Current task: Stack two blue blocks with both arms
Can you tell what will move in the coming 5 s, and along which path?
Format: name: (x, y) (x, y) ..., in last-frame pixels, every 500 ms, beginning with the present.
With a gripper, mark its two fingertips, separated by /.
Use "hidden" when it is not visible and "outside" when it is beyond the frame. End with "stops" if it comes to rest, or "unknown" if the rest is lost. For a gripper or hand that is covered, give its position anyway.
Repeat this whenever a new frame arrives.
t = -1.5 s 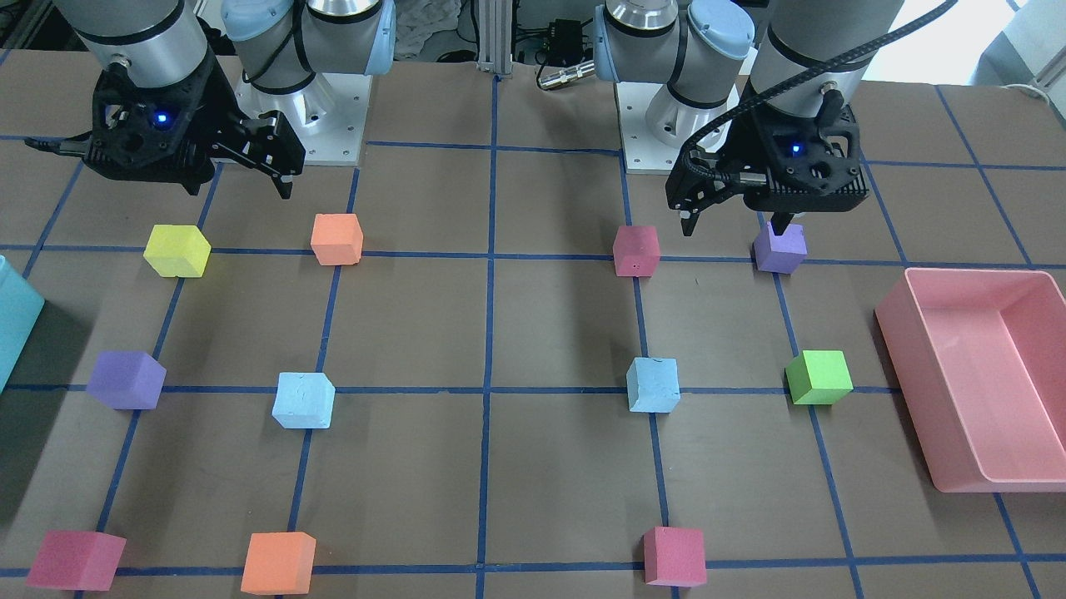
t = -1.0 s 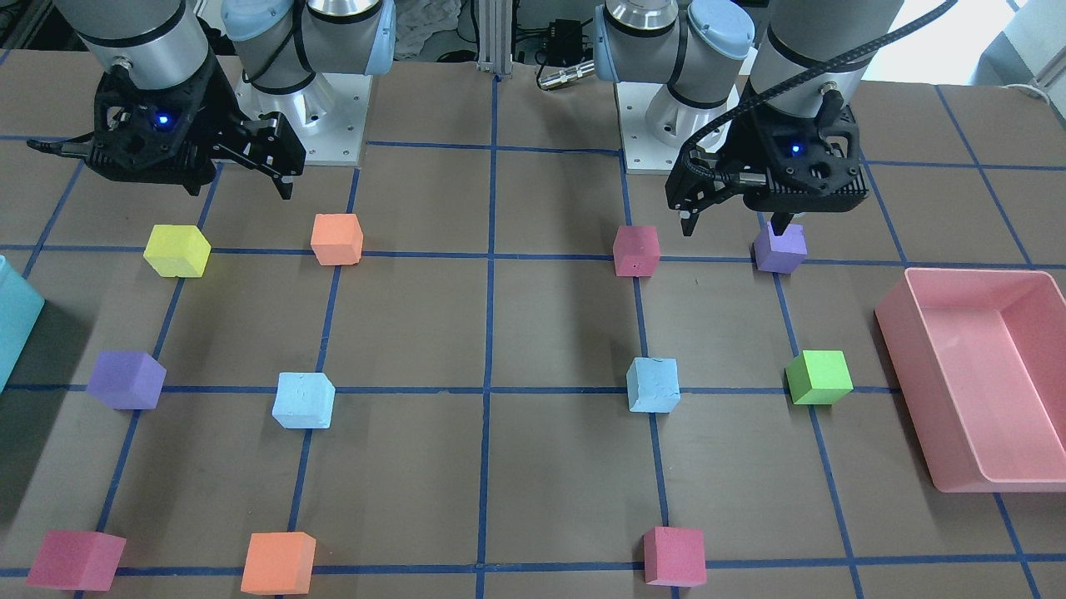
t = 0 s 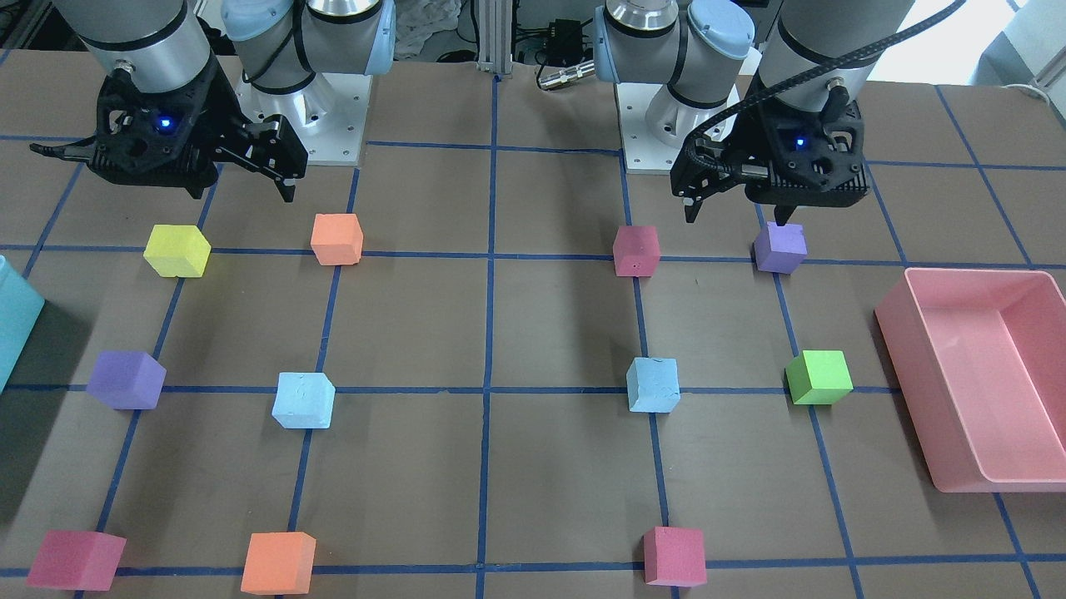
light blue block: (303, 399) (303, 399) (303, 399) (303, 400) (303, 401) (309, 404) (342, 410) (428, 397) (464, 391) (477, 389) (481, 388)
robot's right gripper: (287, 196)/(204, 193) (289, 212)/(207, 208) (296, 319)/(218, 316) (312, 399)/(241, 397) (330, 402)/(266, 400) (325, 396)/(284, 395) (361, 403)/(323, 401) (448, 387)/(412, 384) (486, 382)/(452, 379) (501, 378)/(468, 376) (509, 379)/(467, 377)

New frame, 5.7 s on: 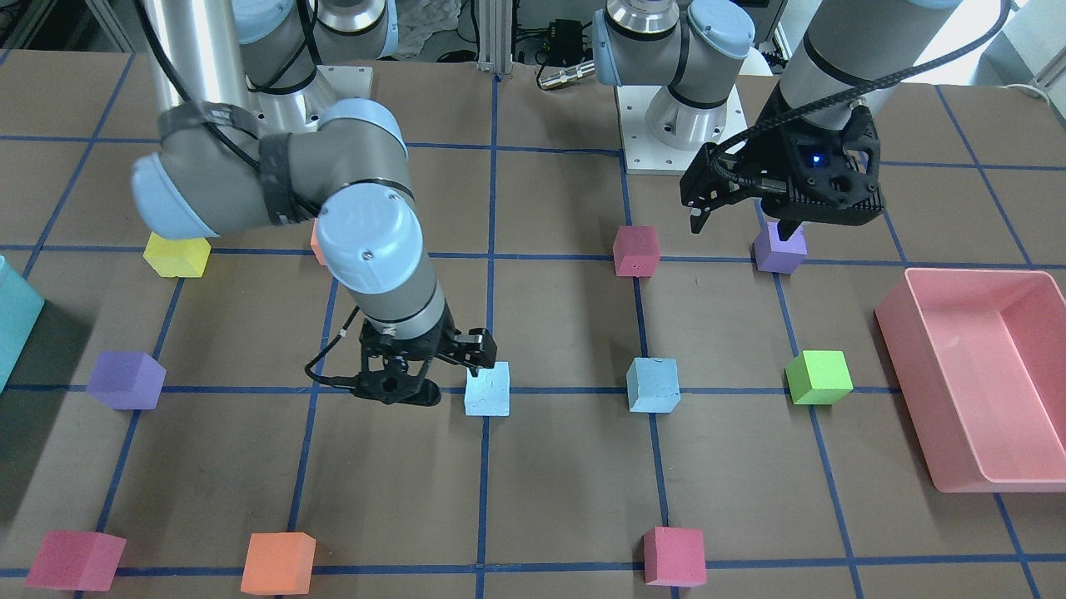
light blue block: (653, 384) (653, 384) (653, 384) (653, 386) (645, 387) (585, 378) (525, 368) (502, 369) (483, 369) stops
robot's left gripper: (776, 235)/(697, 229) (737, 313)/(664, 306) (702, 371)/(639, 365) (685, 377)/(628, 372) (671, 388)/(636, 385) (611, 386)/(573, 384) (547, 364)/(507, 362) (518, 367)/(479, 364) (506, 371)/(468, 367) (507, 372)/(470, 369) (520, 367)/(454, 361)
robot's right gripper: (473, 367)/(408, 361) (365, 310)/(292, 302) (280, 247)/(196, 234) (309, 215)/(227, 211) (292, 212)/(207, 208) stops

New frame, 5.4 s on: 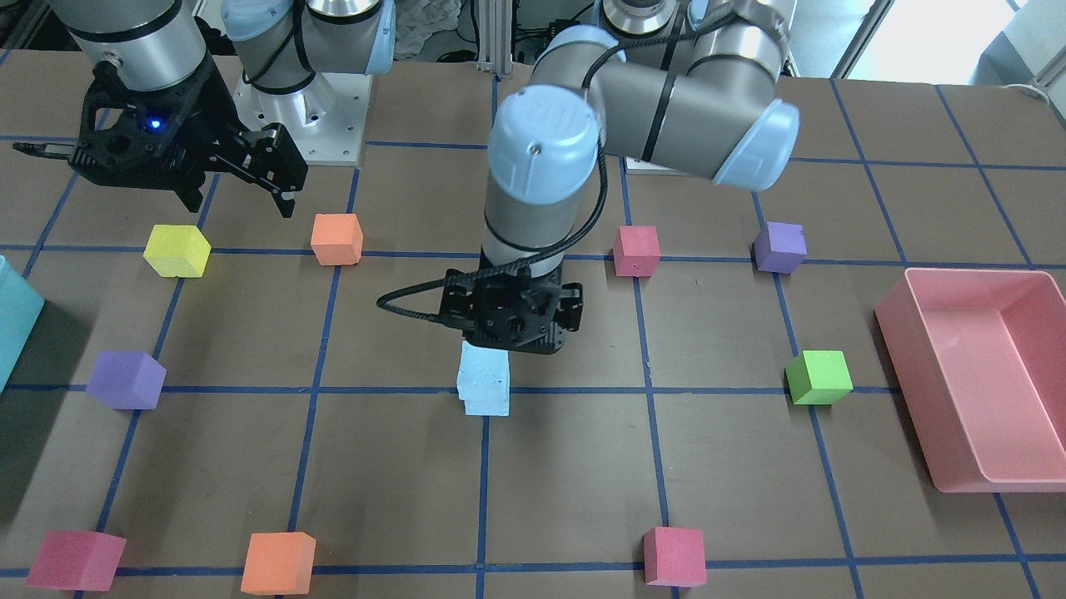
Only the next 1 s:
robot's left gripper: (544, 341)/(472, 333) (719, 281)/(636, 269) (761, 225)/(680, 218)

